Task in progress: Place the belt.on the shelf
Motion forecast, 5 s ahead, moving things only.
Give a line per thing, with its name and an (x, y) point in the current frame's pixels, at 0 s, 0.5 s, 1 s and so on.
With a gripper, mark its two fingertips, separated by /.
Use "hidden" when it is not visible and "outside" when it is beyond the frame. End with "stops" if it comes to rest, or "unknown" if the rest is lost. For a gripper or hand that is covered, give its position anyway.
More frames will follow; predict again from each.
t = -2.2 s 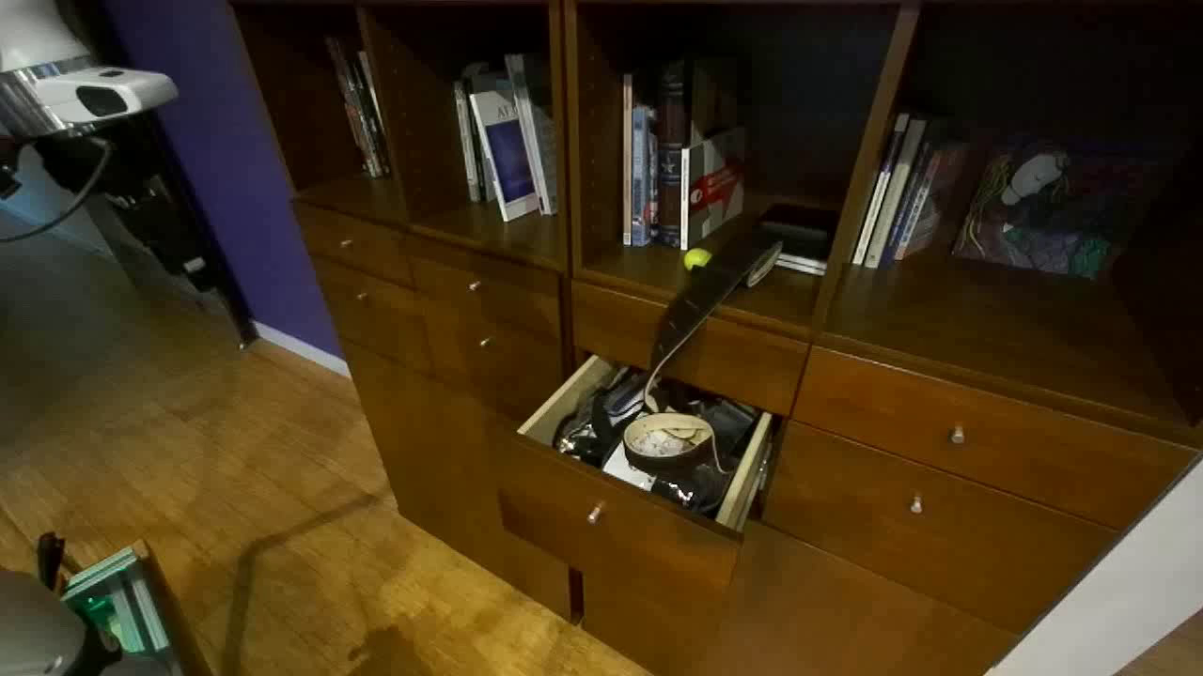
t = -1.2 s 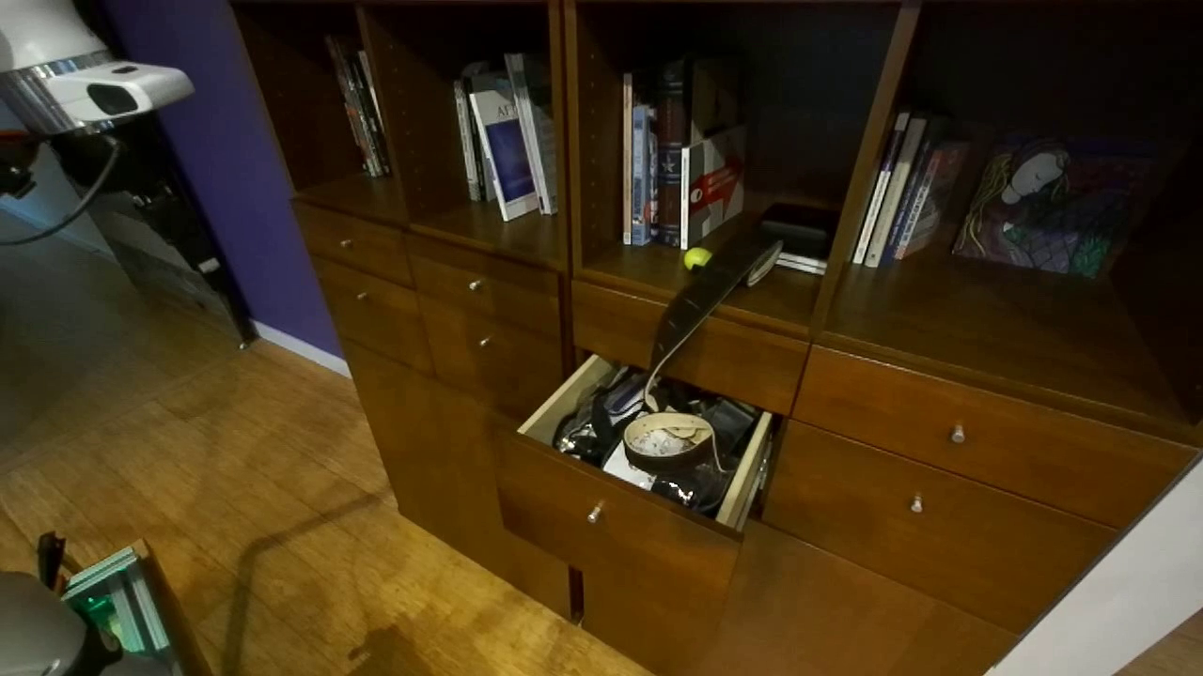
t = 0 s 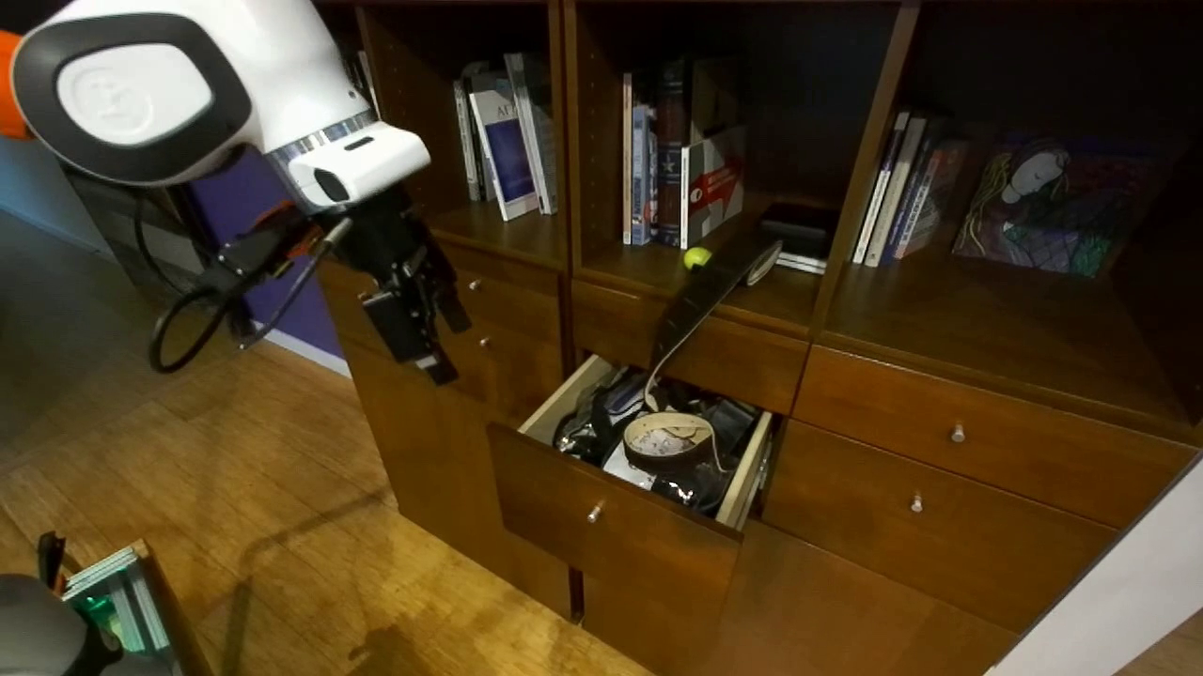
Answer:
dark brown and tan leather belt: (688, 364) (688, 364) (688, 364) (688, 364) (688, 364) (688, 364) (689, 365) (692, 361) (702, 338) (717, 291) (723, 223)
gripper: (450, 378)/(465, 332) (483, 409)/(498, 363) (518, 420)/(535, 373) (585, 448)/(604, 401) (625, 465)/(641, 421) (648, 481)/(661, 445) (659, 480)/(670, 446) (669, 467)/(672, 457) (701, 391)/(701, 388) (725, 253)/(725, 250) (750, 132)/(749, 128)

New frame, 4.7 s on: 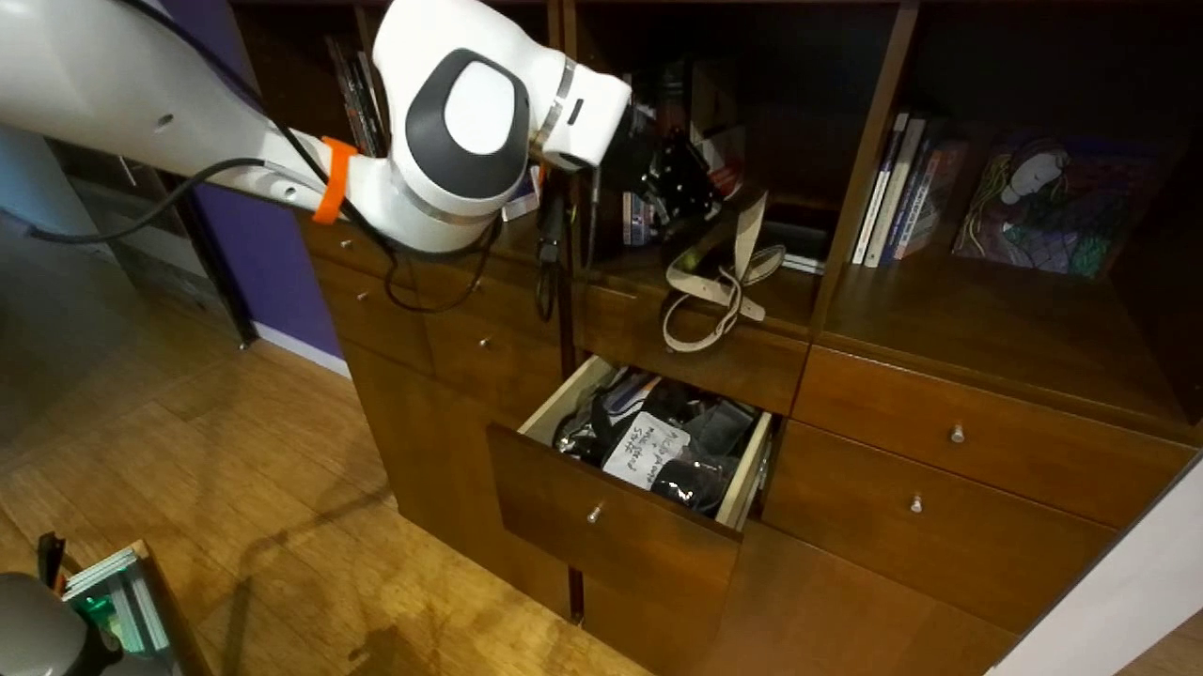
dark brown and tan leather belt: (722, 270) (724, 200) (723, 205) (723, 214) (726, 220) (729, 226) (733, 233) stops
gripper: (732, 212)/(732, 209) (749, 96)/(748, 93) (739, 115)/(738, 111) (737, 113)/(736, 109) (750, 92)/(748, 88) (765, 142)/(765, 138) (745, 165)/(744, 153) (733, 196)/(735, 151) (732, 188)/(738, 127) (739, 196)/(753, 132) (717, 184)/(731, 111)

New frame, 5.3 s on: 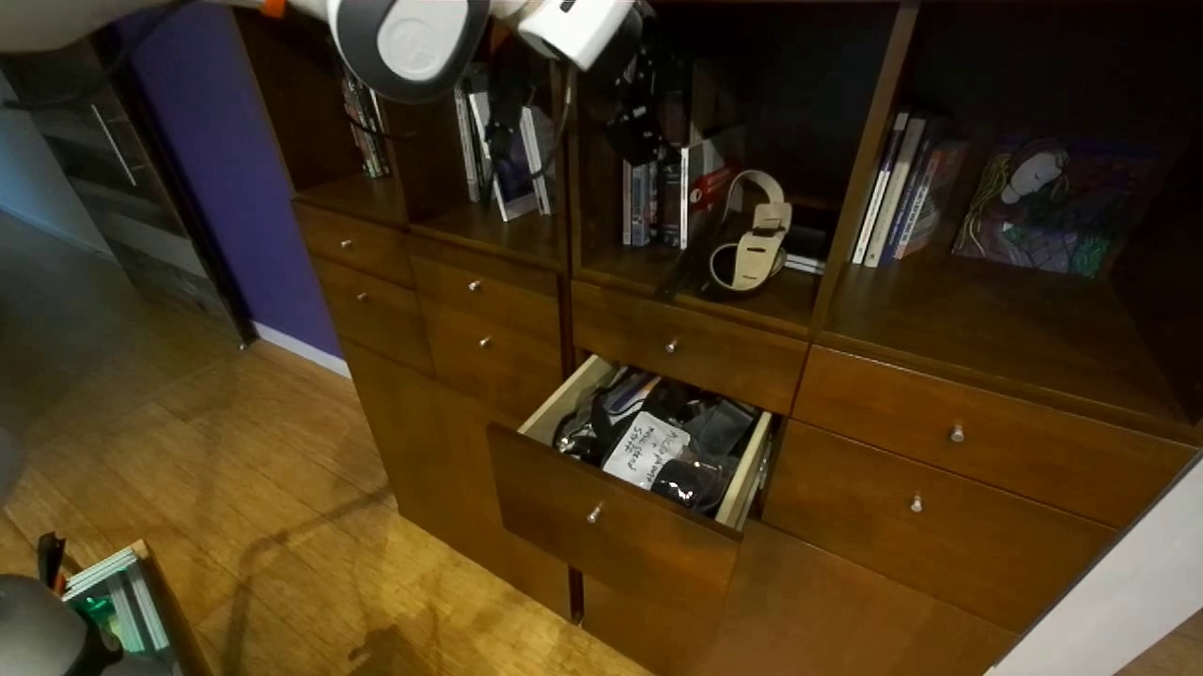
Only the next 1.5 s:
gripper: (676, 159)/(682, 89) (615, 183)/(606, 118) (546, 227)/(518, 170) unknown

